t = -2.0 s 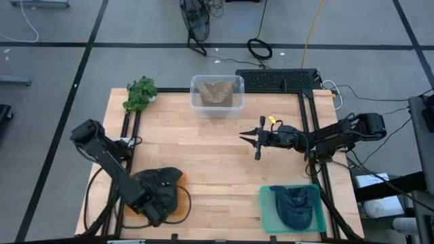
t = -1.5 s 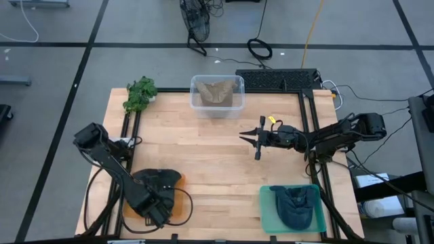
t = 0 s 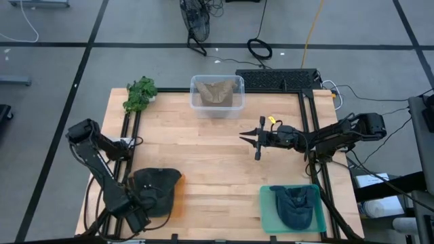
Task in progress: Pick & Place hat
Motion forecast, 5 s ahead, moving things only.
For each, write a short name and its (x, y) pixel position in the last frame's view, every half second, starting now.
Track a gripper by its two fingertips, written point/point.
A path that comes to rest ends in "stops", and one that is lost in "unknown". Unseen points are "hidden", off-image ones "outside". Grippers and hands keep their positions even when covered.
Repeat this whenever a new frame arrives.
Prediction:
robot's left gripper: (138, 201)/(138, 201) (137, 199)/(137, 200) (139, 196)/(139, 196) (137, 196)/(137, 197) (140, 195)/(140, 195) (180, 177)/(180, 177) (179, 171)/(179, 171) (177, 177)/(177, 177) (167, 168)/(167, 168) (179, 158)/(179, 159) (173, 157)/(173, 157)

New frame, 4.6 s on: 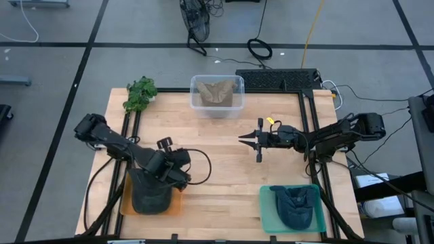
black baseball cap: (153, 190) (153, 190) (147, 202) (147, 204) (147, 207) stops
orange plastic tray: (153, 193) (153, 193) (149, 205) (148, 207) (148, 210) stops
robot's left gripper: (180, 157)/(180, 157) (172, 162)/(172, 162) (162, 179)/(162, 179) (156, 187)/(156, 187) (156, 172)/(157, 174) (197, 141)/(197, 142) (215, 141)/(215, 141) (191, 134)/(191, 134) (174, 135)/(175, 136) (162, 137)/(162, 137) (170, 139)/(170, 140)
robot's right gripper: (239, 140)/(239, 138) (239, 140)/(239, 138) (239, 141)/(239, 139) (239, 141)/(239, 139) (239, 141)/(239, 139) (238, 144)/(238, 142) (242, 137)/(242, 135) (254, 135)/(254, 133) (265, 137)/(266, 136) stops

